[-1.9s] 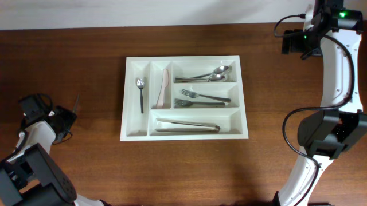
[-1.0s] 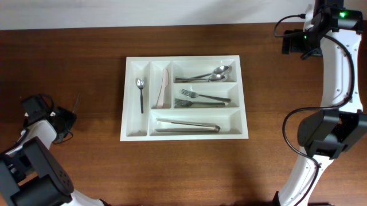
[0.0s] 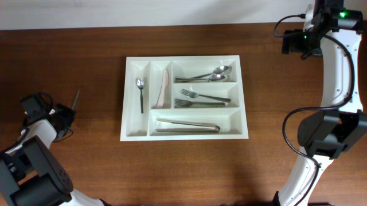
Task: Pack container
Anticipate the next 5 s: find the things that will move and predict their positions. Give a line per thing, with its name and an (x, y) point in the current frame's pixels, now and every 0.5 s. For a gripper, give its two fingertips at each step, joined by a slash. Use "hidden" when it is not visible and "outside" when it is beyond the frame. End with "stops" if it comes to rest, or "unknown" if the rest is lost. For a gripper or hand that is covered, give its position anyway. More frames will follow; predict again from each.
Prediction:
small metal teaspoon: (73, 108) (95, 93) (118, 78) hidden hidden (140, 100) stops
robot's left gripper: (70, 118)/(70, 117) (74, 89)/(75, 89) (106, 85)/(106, 85) (115, 93)/(116, 93) (123, 101)/(125, 100) (115, 99)/(137, 92) (87, 71)/(116, 61) (62, 76)/(90, 61) (61, 82)/(90, 68) (29, 97)/(61, 73) (68, 130)/(95, 114)

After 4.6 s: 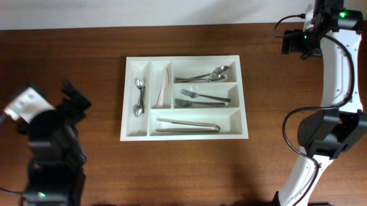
robot's left gripper: (34, 105)/(66, 82) (71, 133)/(97, 118) (72, 136)/(101, 124) (83, 136)/(111, 128) (86, 134)/(116, 128) stops
robot's right gripper: (284, 48)/(314, 51) (284, 48)/(314, 51) (284, 48)/(314, 51) (284, 48)/(314, 51) (284, 48)/(314, 51) (284, 48)/(314, 51) (284, 48)/(314, 50) (295, 44)/(331, 46) (260, 72)/(297, 67) (259, 120)/(292, 116) (249, 133)/(279, 127)

